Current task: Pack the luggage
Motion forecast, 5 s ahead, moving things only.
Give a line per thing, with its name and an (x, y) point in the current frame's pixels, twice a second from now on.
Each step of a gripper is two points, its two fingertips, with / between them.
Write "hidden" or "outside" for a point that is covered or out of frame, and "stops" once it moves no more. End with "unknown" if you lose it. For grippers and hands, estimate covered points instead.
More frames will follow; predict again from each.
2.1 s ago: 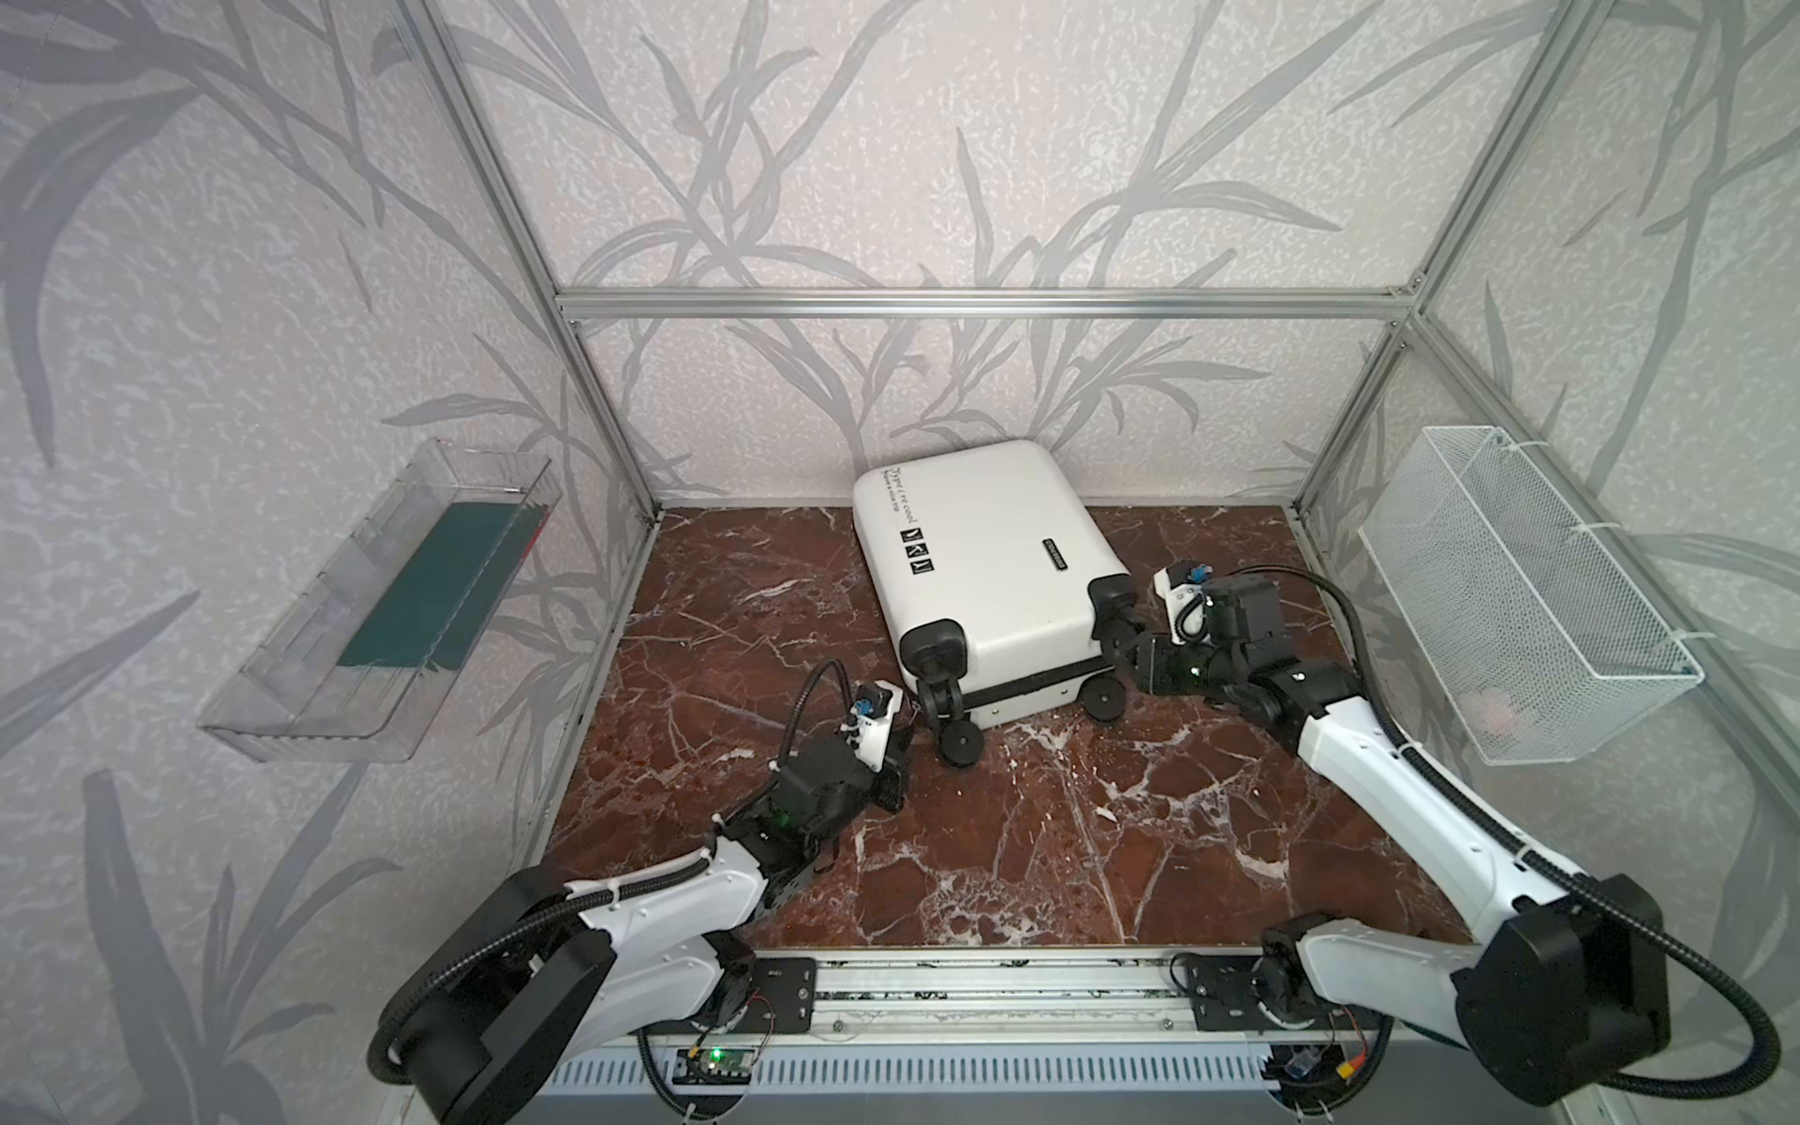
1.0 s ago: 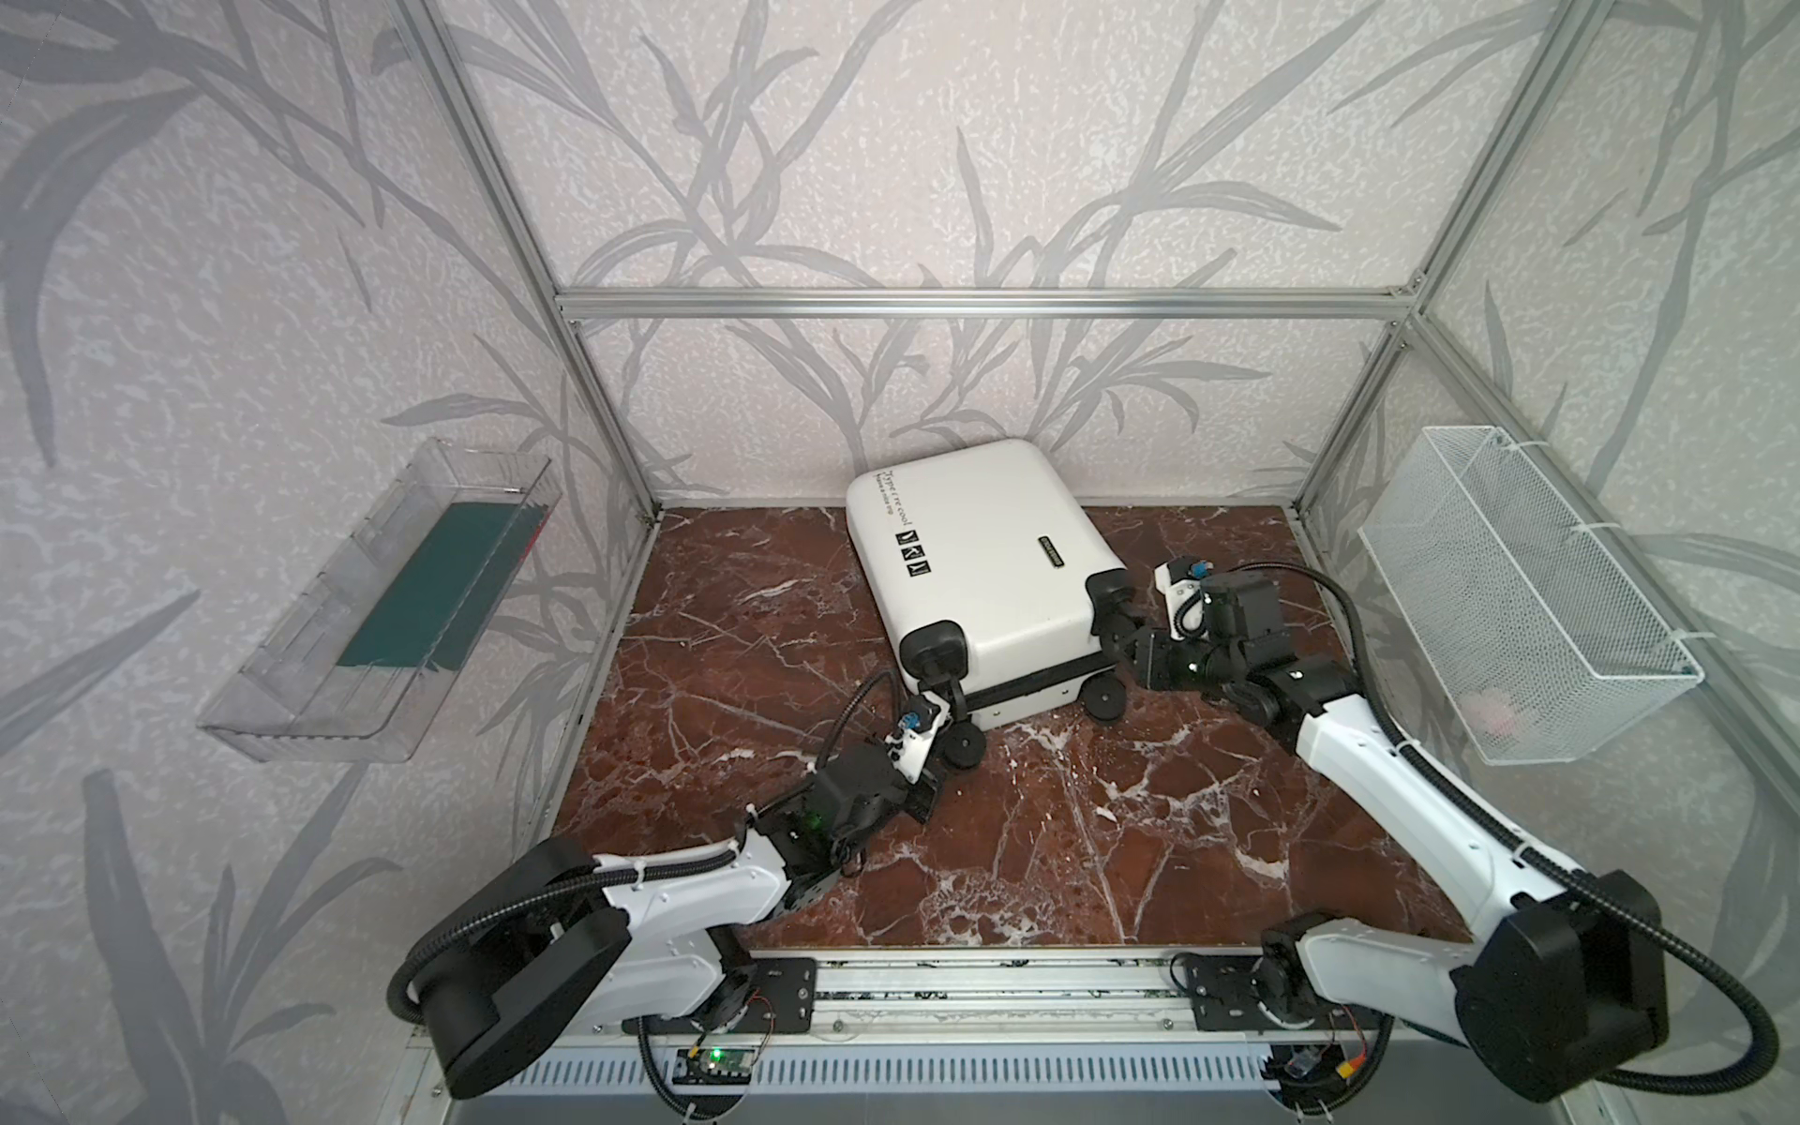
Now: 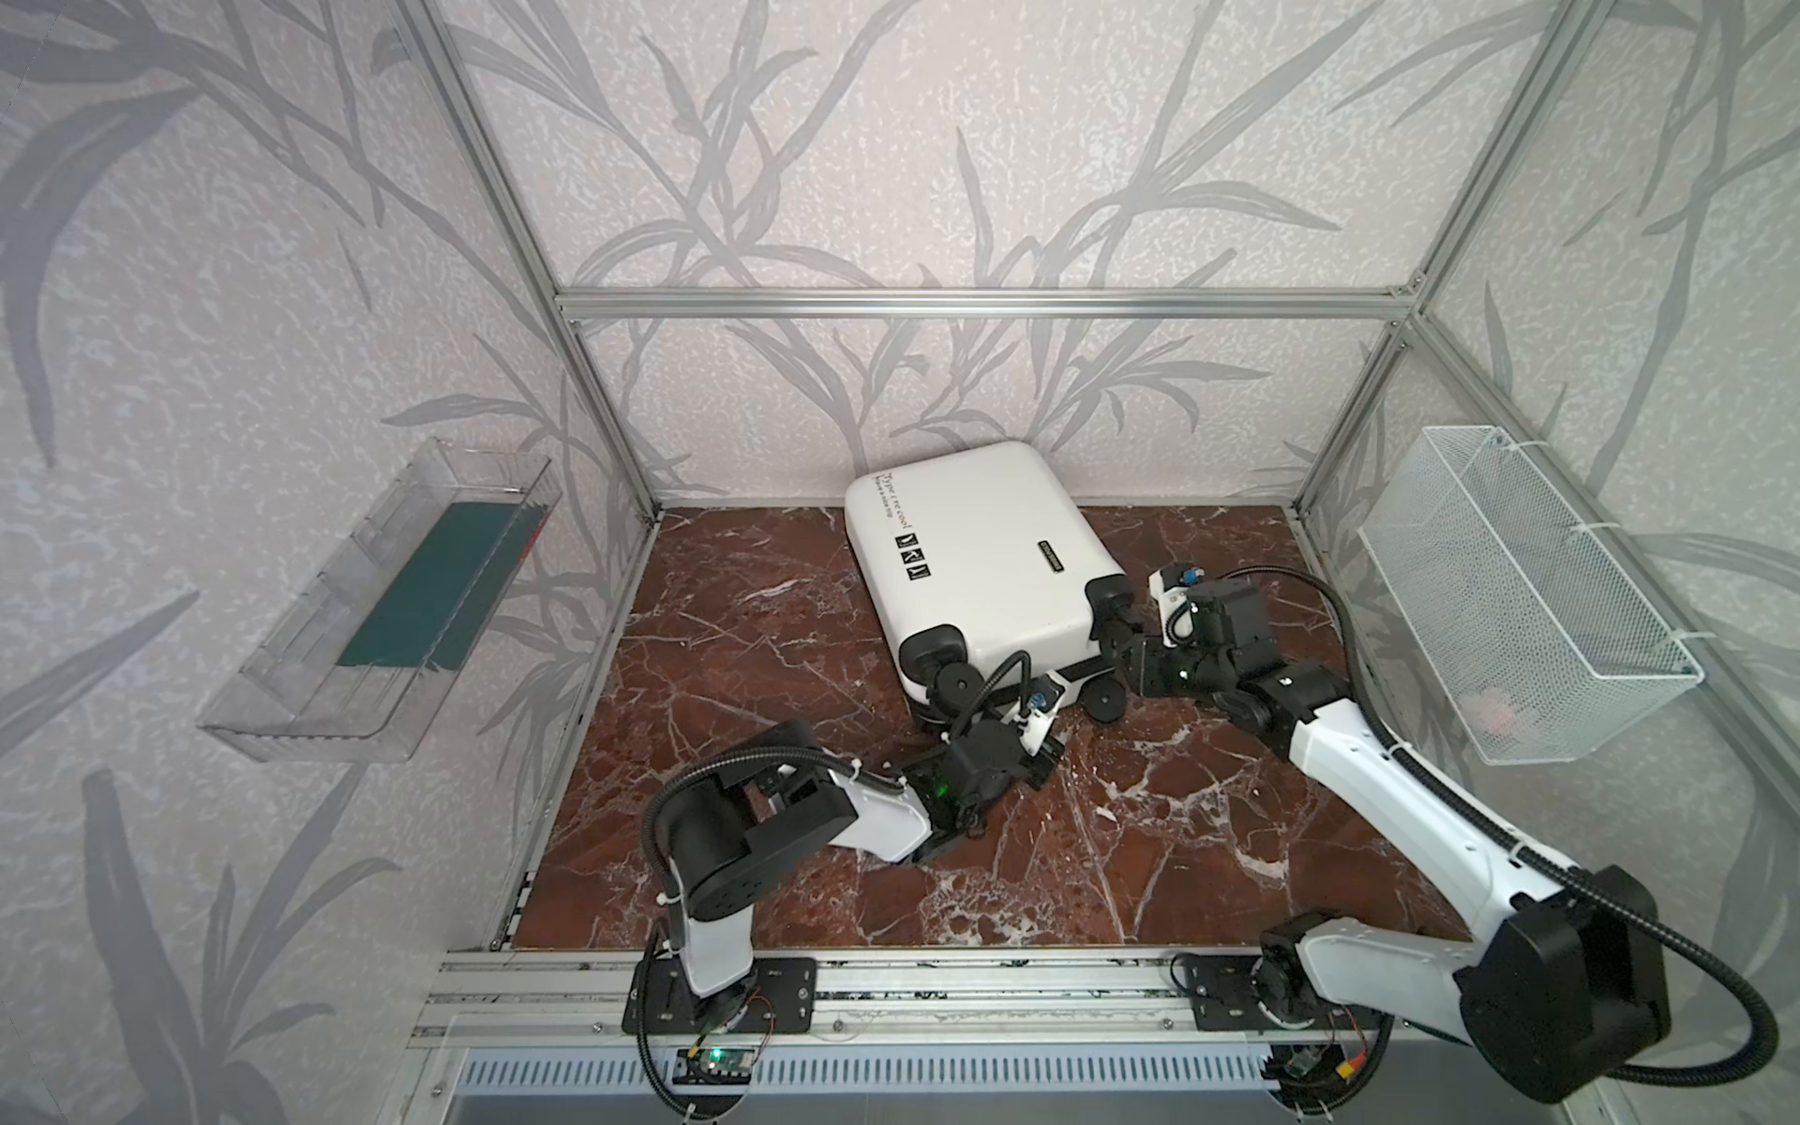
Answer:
left gripper: (1052, 714)/(1063, 720) (1092, 703)/(1103, 708) (1101, 715)/(1113, 722) (1100, 726)/(1111, 734) (1091, 730)/(1102, 738) (1087, 731)/(1098, 740) (1086, 732)/(1098, 741) (1086, 736)/(1099, 744) (1077, 755)/(1095, 766) (1055, 768)/(1078, 782) (1050, 753)/(1076, 771)
right gripper: (1105, 638)/(1108, 658) (1103, 641)/(1106, 660) (1152, 618)/(1144, 647) (1207, 613)/(1187, 641) (1169, 687)/(1160, 704) (1142, 722)/(1138, 736) (1123, 732)/(1121, 746) (1104, 742)/(1104, 756) (1097, 739)/(1097, 753) (1117, 717)/(1109, 735) (1141, 699)/(1128, 721)

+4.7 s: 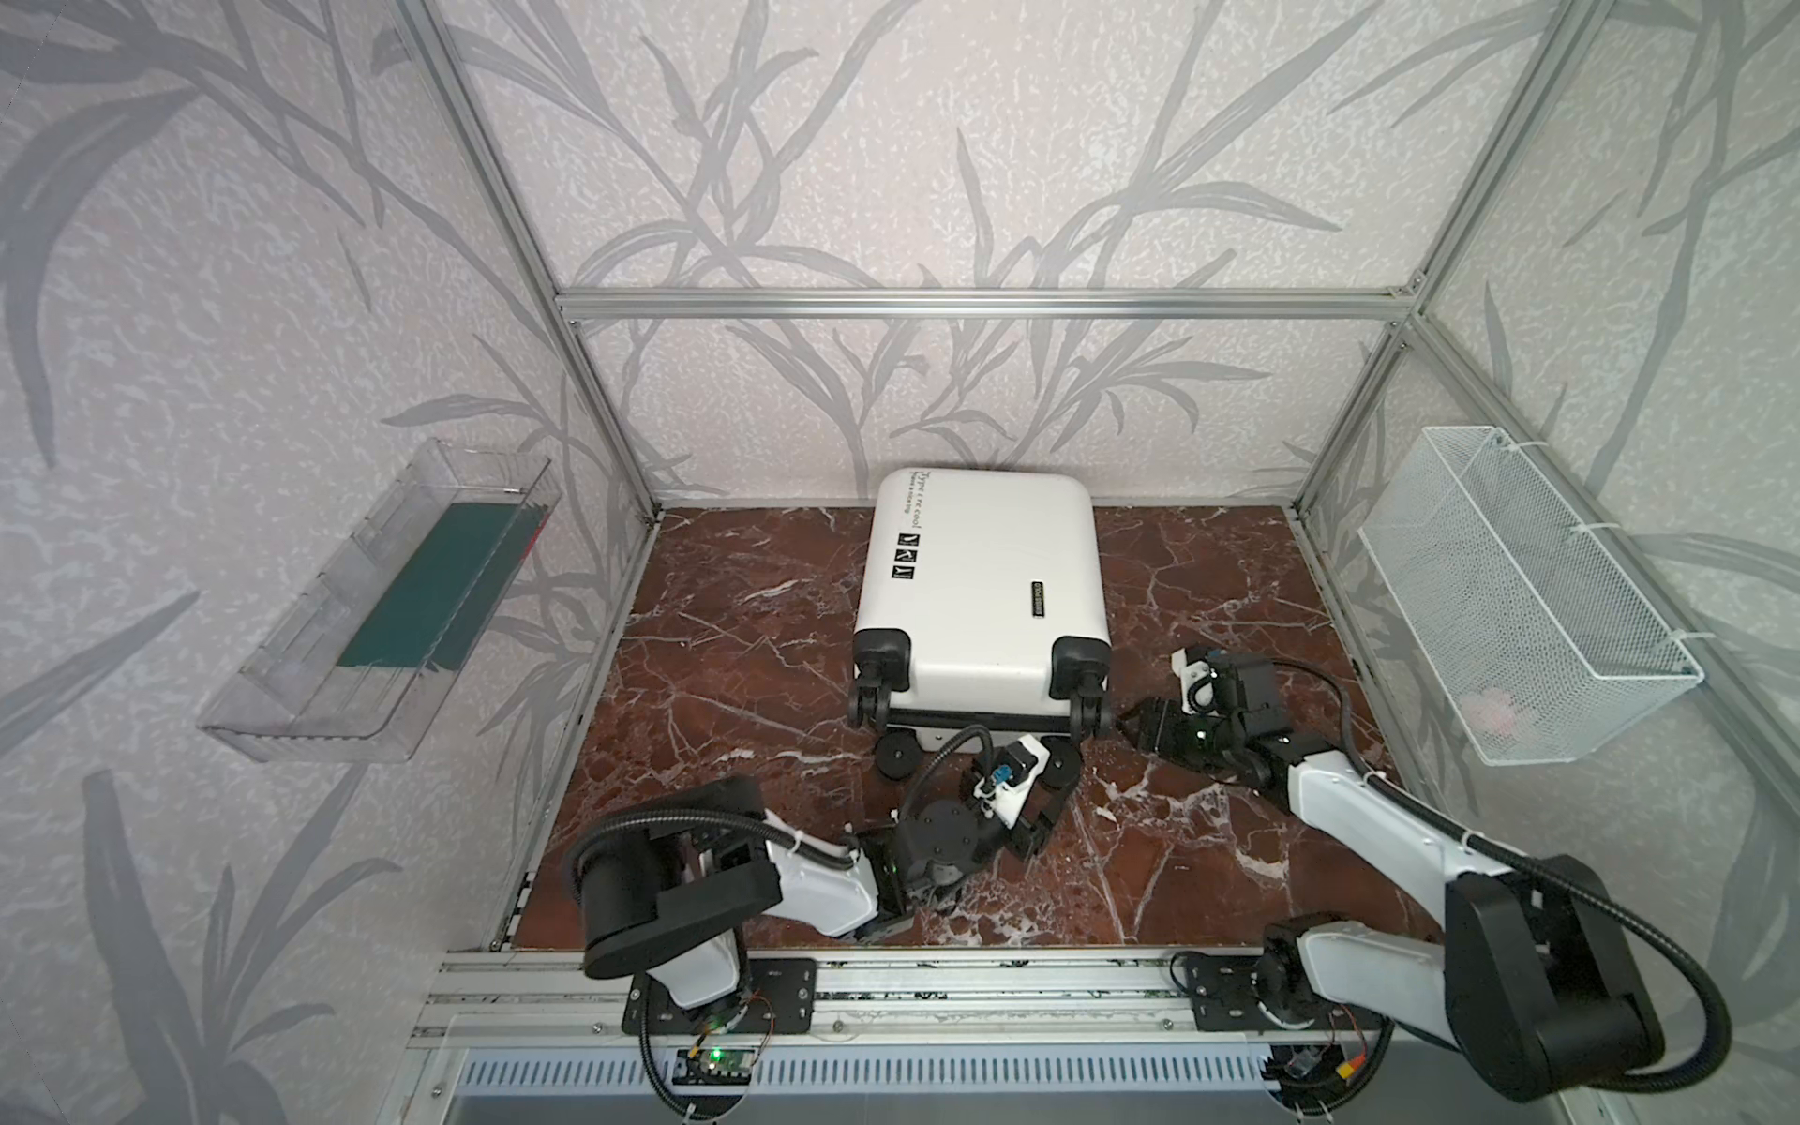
left gripper: (1043, 768)/(1069, 785) (1055, 742)/(1080, 762) (1051, 738)/(1077, 755) (1057, 739)/(1081, 755) (1076, 739)/(1097, 756) (1097, 737)/(1117, 754) (1065, 727)/(1084, 742) (1032, 717)/(1052, 731) stops
right gripper: (1131, 706)/(1117, 726) (1147, 695)/(1136, 717) (1141, 701)/(1125, 721) (1120, 708)/(1108, 728) (1110, 709)/(1102, 731) (1114, 709)/(1105, 731) (1111, 703)/(1101, 724) (1108, 697)/(1097, 717) (1095, 693)/(1087, 713) (1082, 688)/(1076, 710) (1069, 683)/(1066, 706)

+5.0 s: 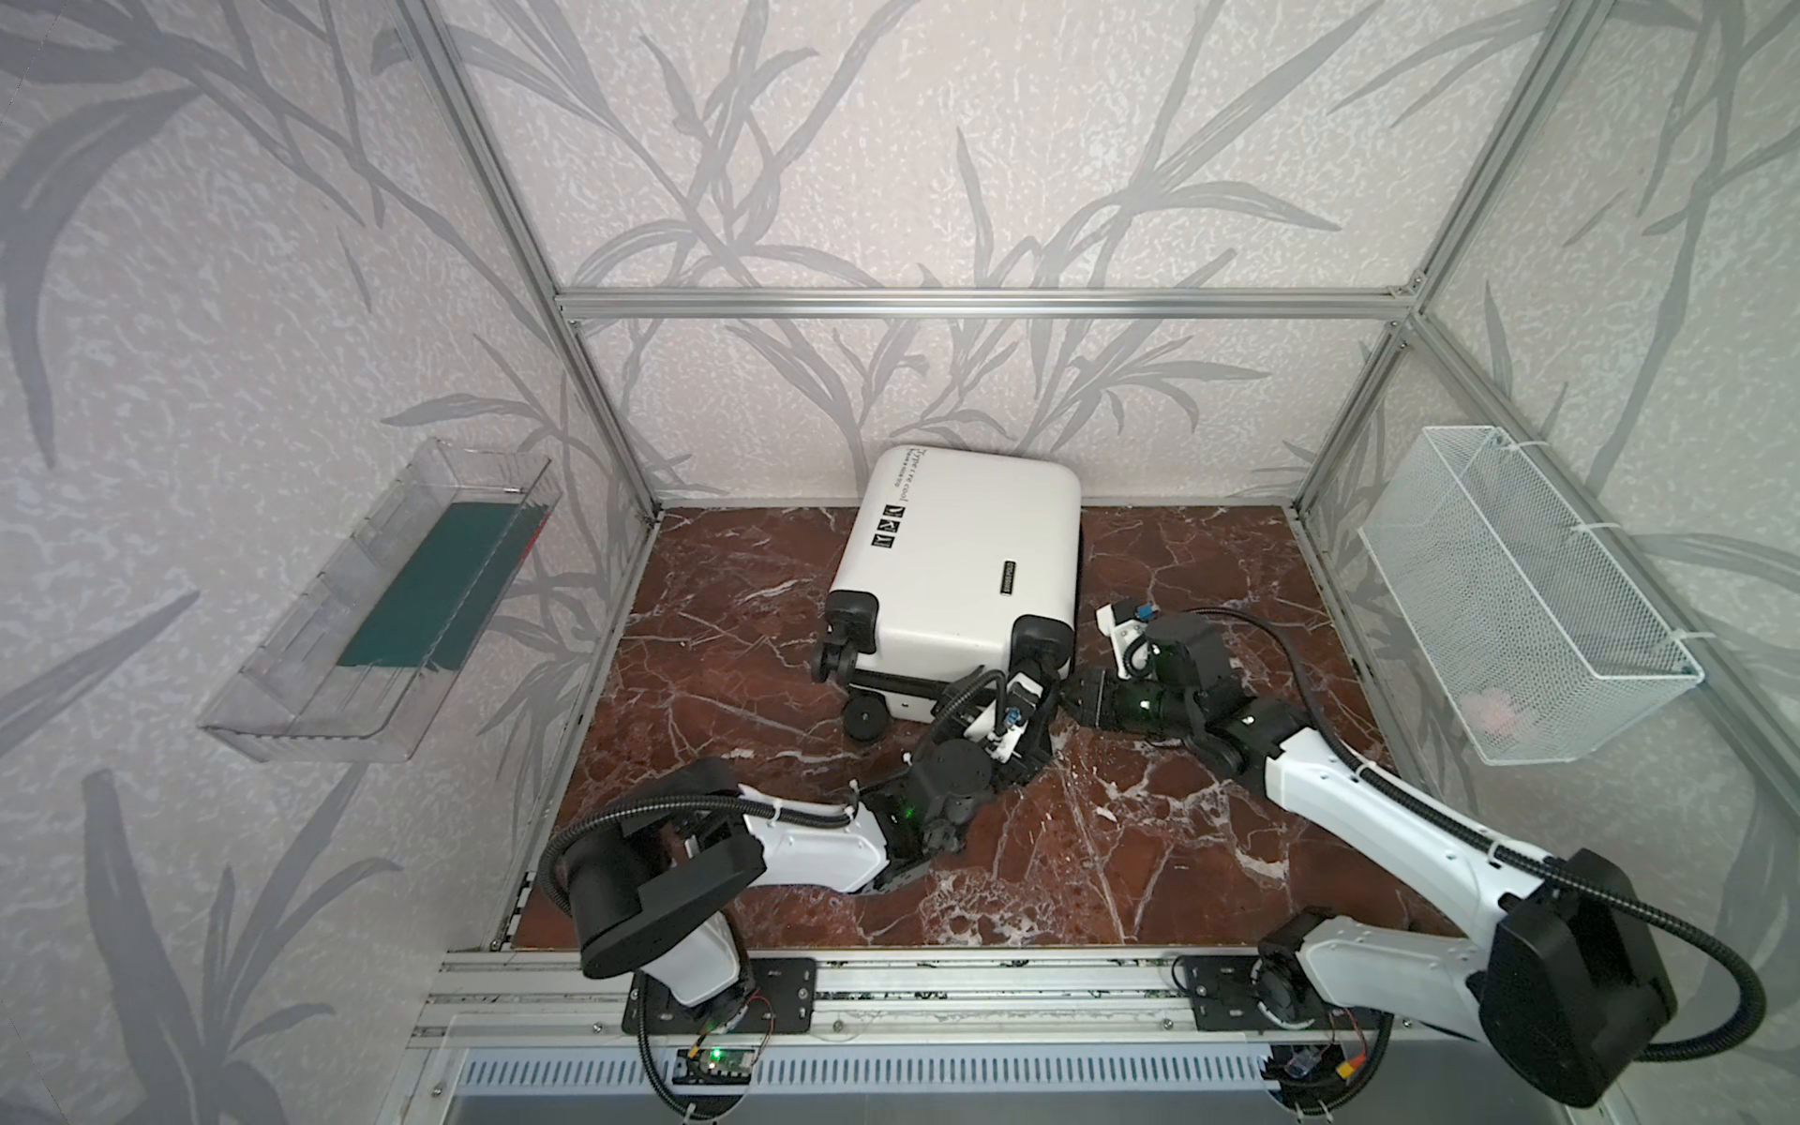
right gripper: (1069, 683)/(1066, 706) (1069, 683)/(1066, 706) (1069, 683)/(1066, 706) (1108, 672)/(1102, 697) (1085, 696)/(1082, 718) (1062, 721)/(1062, 738) stops

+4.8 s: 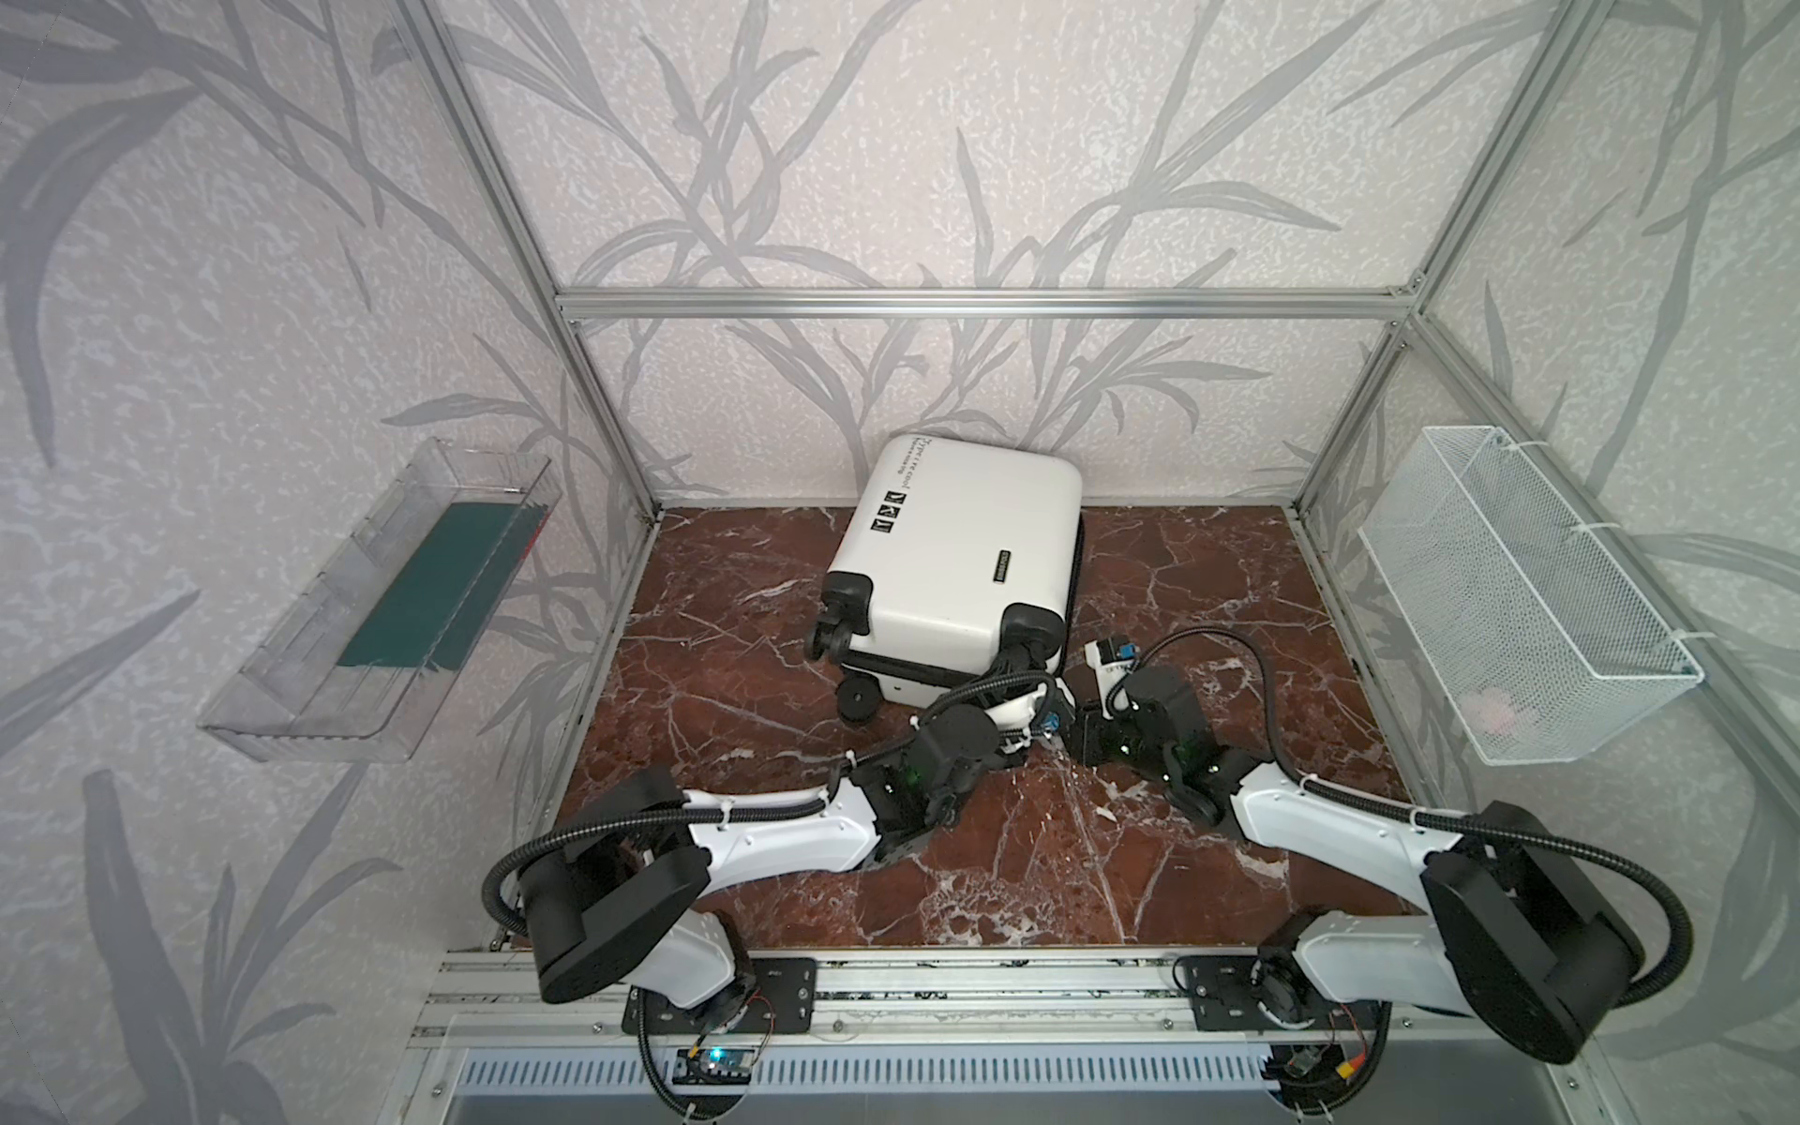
white hard-shell suitcase: (956, 577) (956, 577) (956, 577) (956, 577) (956, 574) (956, 574) (965, 582) (985, 604) (996, 619) stops
left gripper: (1043, 714)/(1057, 728) (1043, 714)/(1057, 728) (1043, 714)/(1057, 728) (1043, 714)/(1057, 728) (1041, 712)/(1055, 726) (1041, 712)/(1055, 726) (1046, 723)/(1060, 737) (1038, 769)/(1052, 783) (1024, 793)/(1038, 807) (1012, 796)/(1027, 810) (998, 771)/(1021, 799)
right gripper: (1060, 726)/(1060, 742) (1051, 727)/(1053, 744) (1042, 728)/(1045, 745) (1043, 728)/(1046, 745) (1046, 726)/(1049, 742) (1063, 717)/(1063, 734) (1074, 692)/(1074, 709) (1111, 656)/(1108, 671) (1142, 613)/(1136, 627) (1159, 585)/(1153, 602) (1181, 532)/(1167, 560)

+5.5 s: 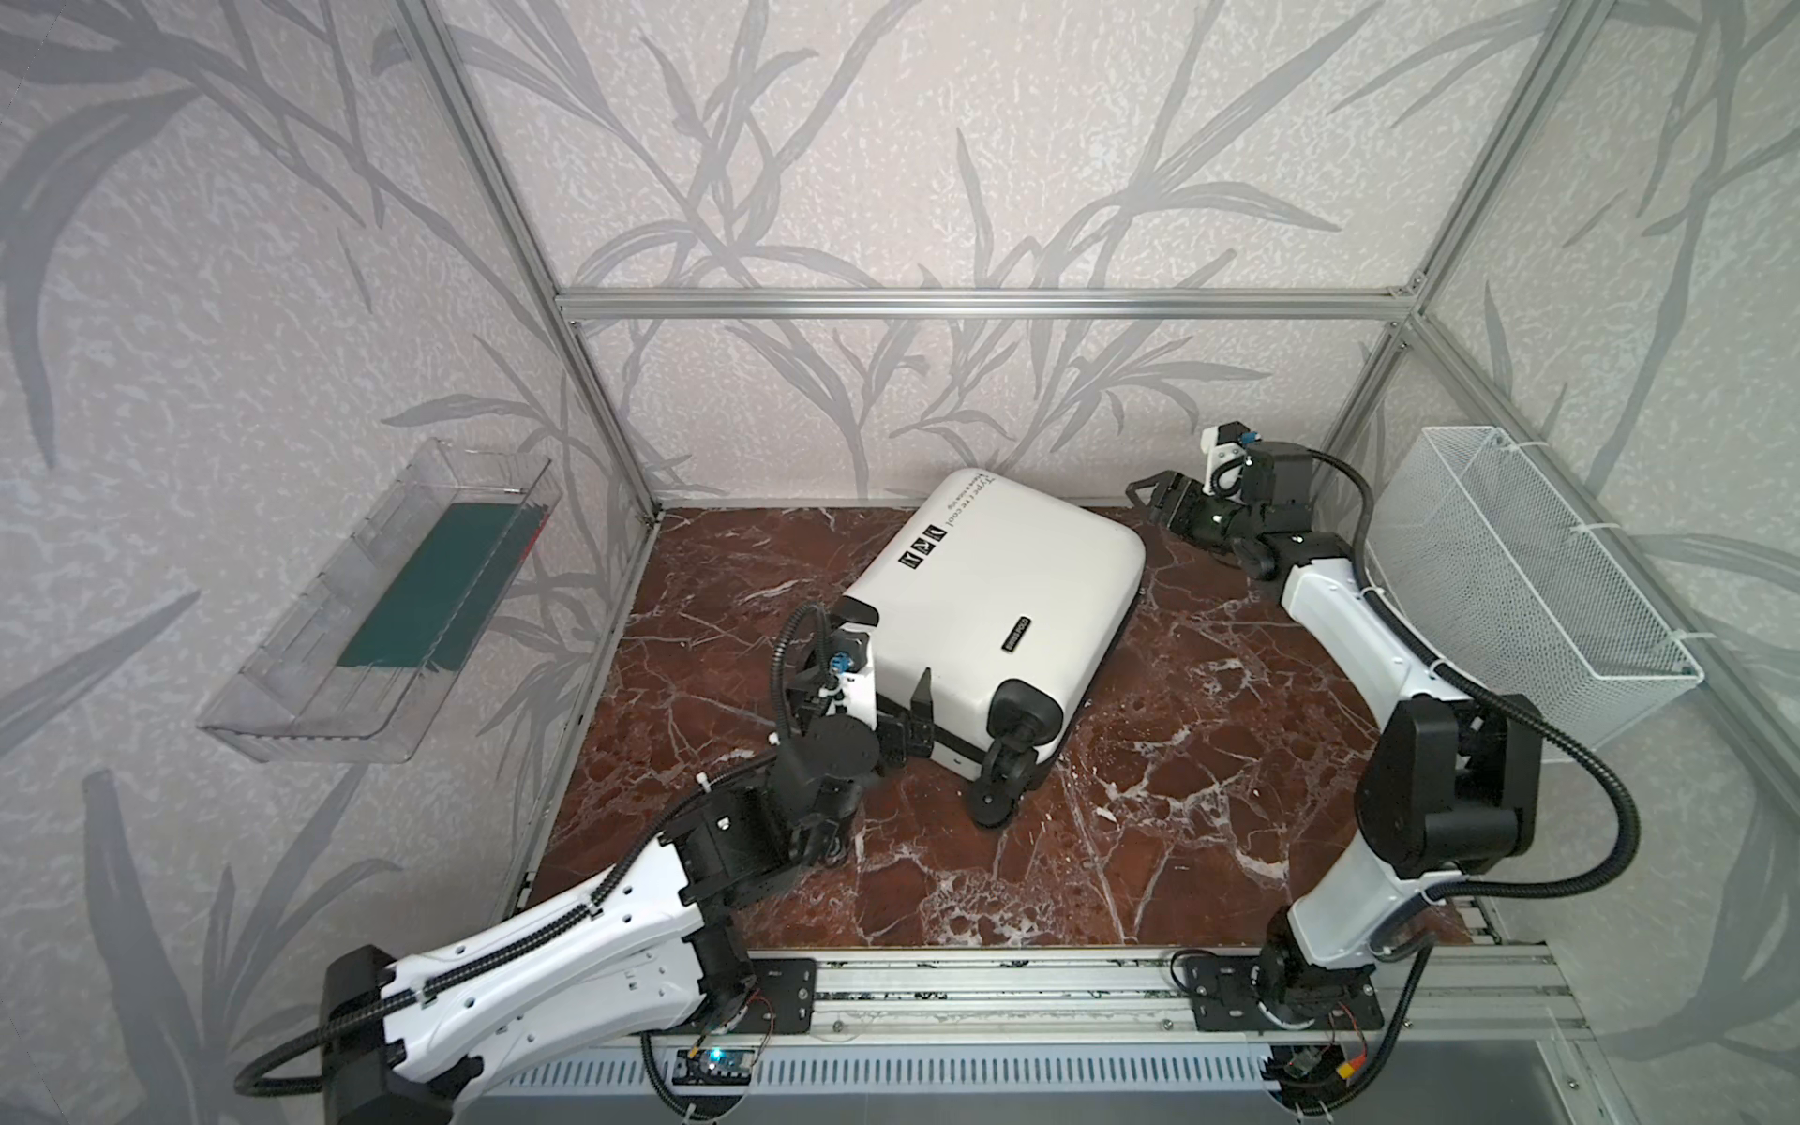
left gripper: (897, 709)/(928, 669) (877, 647)/(906, 644) (890, 626)/(920, 638) (897, 611)/(925, 628) (897, 577)/(922, 596) (879, 565)/(907, 581) (872, 607)/(902, 622) (872, 605)/(897, 622) (862, 554)/(883, 573) (925, 478)/(942, 501) (903, 495)/(917, 517)
right gripper: (1150, 475)/(1128, 492) (1105, 464)/(1083, 487) (1095, 473)/(1073, 494) (1101, 499)/(1082, 515) (1088, 548)/(1072, 560) (1174, 515)/(1155, 541) (1152, 509)/(1139, 528) (1131, 537)/(1122, 554) (1115, 595)/(1106, 612) (1156, 624)/(1145, 641) (1218, 610)/(1207, 633)

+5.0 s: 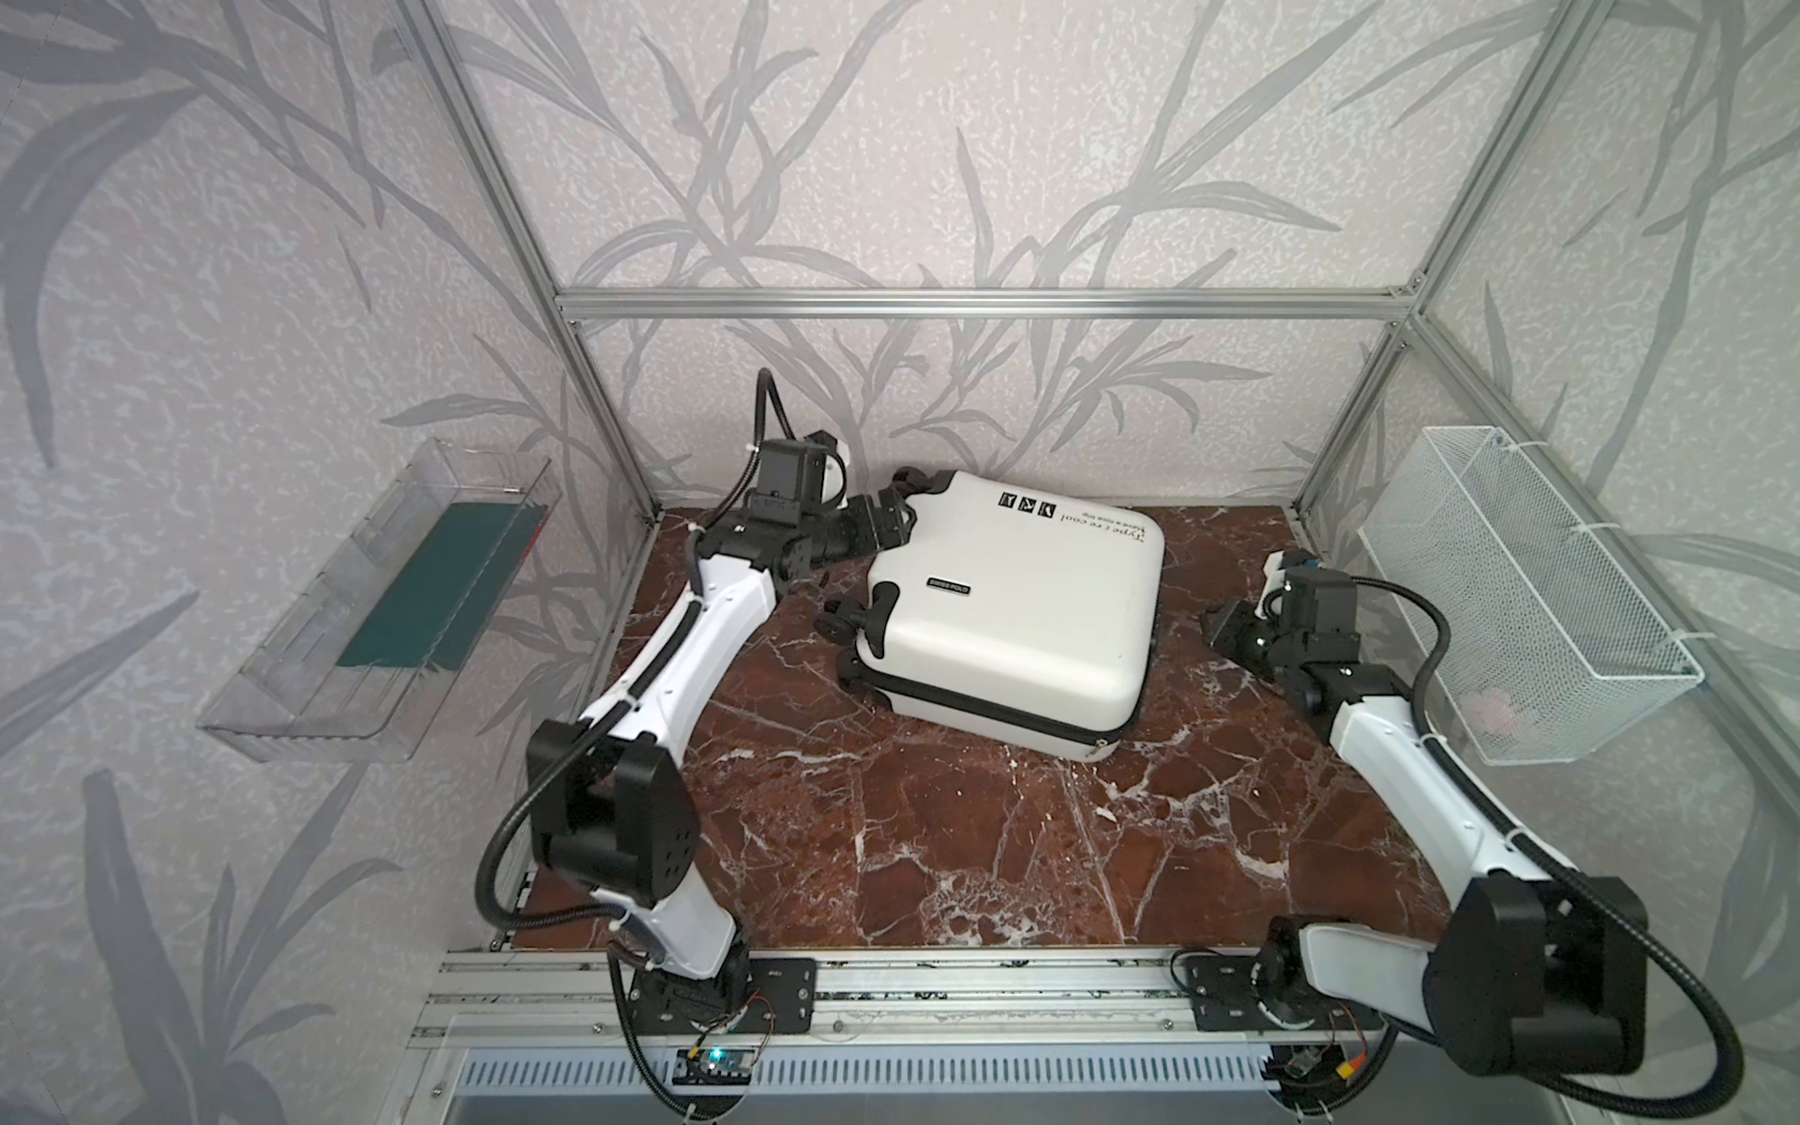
left gripper: (903, 495)/(917, 517) (877, 607)/(900, 633) (899, 654)/(921, 671) (900, 645)/(924, 659) (897, 591)/(917, 607) (917, 545)/(936, 564) (889, 573)/(913, 586) (867, 614)/(897, 623) (866, 624)/(897, 633) stops
right gripper: (1218, 610)/(1207, 633) (1181, 487)/(1164, 501) (1143, 493)/(1126, 505) (1125, 540)/(1114, 555) (1122, 609)/(1116, 628) (1146, 639)/(1134, 659) (1162, 695)/(1148, 719) (1153, 731)/(1141, 757) (1121, 734)/(1110, 749) (1128, 728)/(1117, 747) (1131, 748)/(1119, 765)

